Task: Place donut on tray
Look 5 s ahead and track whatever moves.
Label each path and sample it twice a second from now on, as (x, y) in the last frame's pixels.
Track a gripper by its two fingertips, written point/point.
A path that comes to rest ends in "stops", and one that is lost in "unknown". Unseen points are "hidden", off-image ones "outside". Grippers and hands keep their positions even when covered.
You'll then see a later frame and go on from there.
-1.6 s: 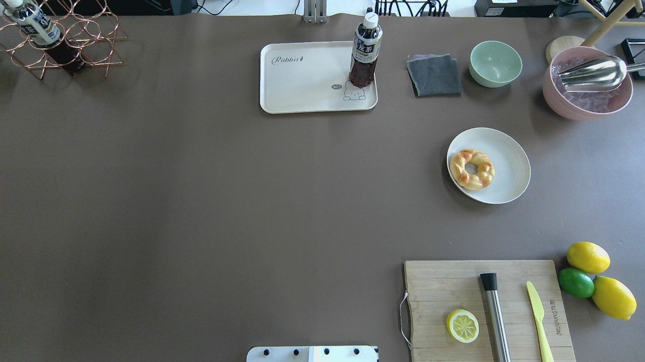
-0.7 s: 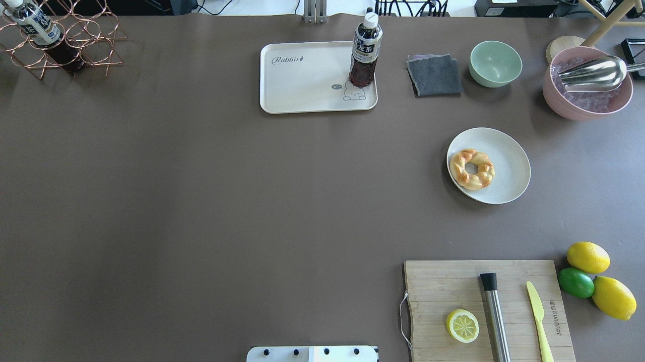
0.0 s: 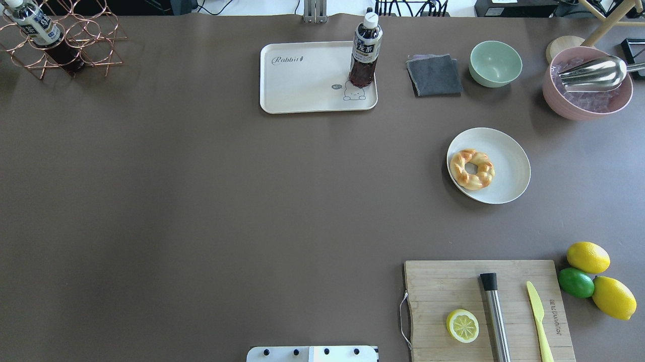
white round plate: (489, 166) (489, 166) (489, 166) (489, 166) (489, 166) (489, 166) (488, 166) (483, 167) (479, 168) (419, 159) (342, 148)
golden twisted donut: (472, 169) (472, 169) (472, 169) (472, 169) (472, 169) (472, 169) (471, 169) (467, 171) (463, 173) (408, 164) (336, 151)
robot's right gripper: outside outside outside outside (588, 129)/(622, 132) (517, 157)/(548, 162) (504, 166)/(533, 171) (521, 177)/(534, 180) (517, 173)/(519, 173) (478, 156)/(479, 156) (397, 149)/(398, 149)

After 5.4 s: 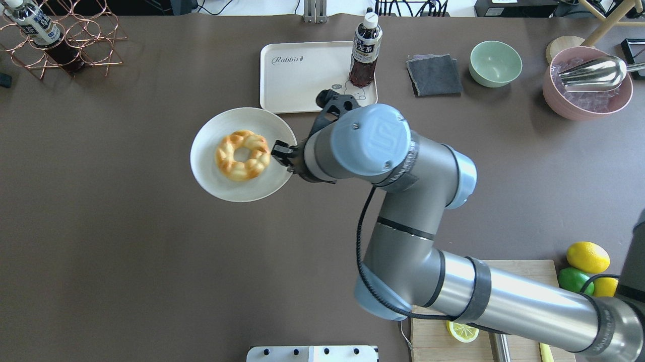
white round plate: (244, 155) (152, 164) (122, 161) (118, 159) (117, 158) (116, 157) (117, 156) (118, 150) (134, 132) (173, 84) (230, 53)
golden twisted donut: (243, 156) (153, 165) (123, 161) (119, 158) (118, 157) (117, 156) hidden hidden (139, 128) (175, 87) (230, 55)
robot's left gripper: outside/(1, 80) outside/(31, 92) (7, 119)/(37, 118) (28, 147)/(46, 147) (47, 155)/(64, 154) (56, 155)/(63, 154) (60, 153)/(61, 153) (67, 149)/(68, 149) (82, 135)/(83, 135) (121, 96)/(122, 95) (187, 71)/(188, 70)
robot's right gripper: (295, 166)/(297, 167) (201, 183)/(203, 184) (165, 182)/(167, 183) (163, 179)/(165, 180) (163, 178)/(165, 180) (162, 178)/(164, 179) (160, 176)/(162, 177) (152, 160)/(174, 172) (162, 133)/(210, 159) (252, 118)/(298, 137) (351, 97)/(393, 106)

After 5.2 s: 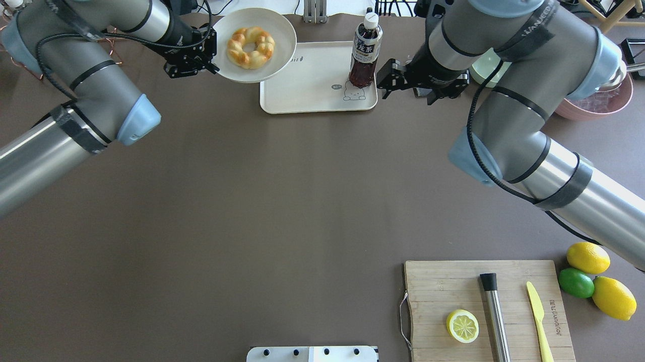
white round plate: (252, 45) (297, 32) (307, 52) (311, 74) stops
golden twisted donut: (251, 47) (296, 35) (306, 55) (312, 77) stops
robot's left gripper: (217, 67)/(218, 66) (266, 56)/(267, 55) (279, 77)/(280, 76) (276, 91)/(285, 85) (242, 99)/(273, 82) (145, 102)/(181, 94) outside/(38, 96) outside outside outside outside
robot's right gripper: (388, 96)/(429, 101) (467, 98)/(506, 96) (500, 100)/(538, 97) (511, 103)/(548, 99) (521, 104)/(559, 100) (578, 104)/(617, 98) outside outside outside stops

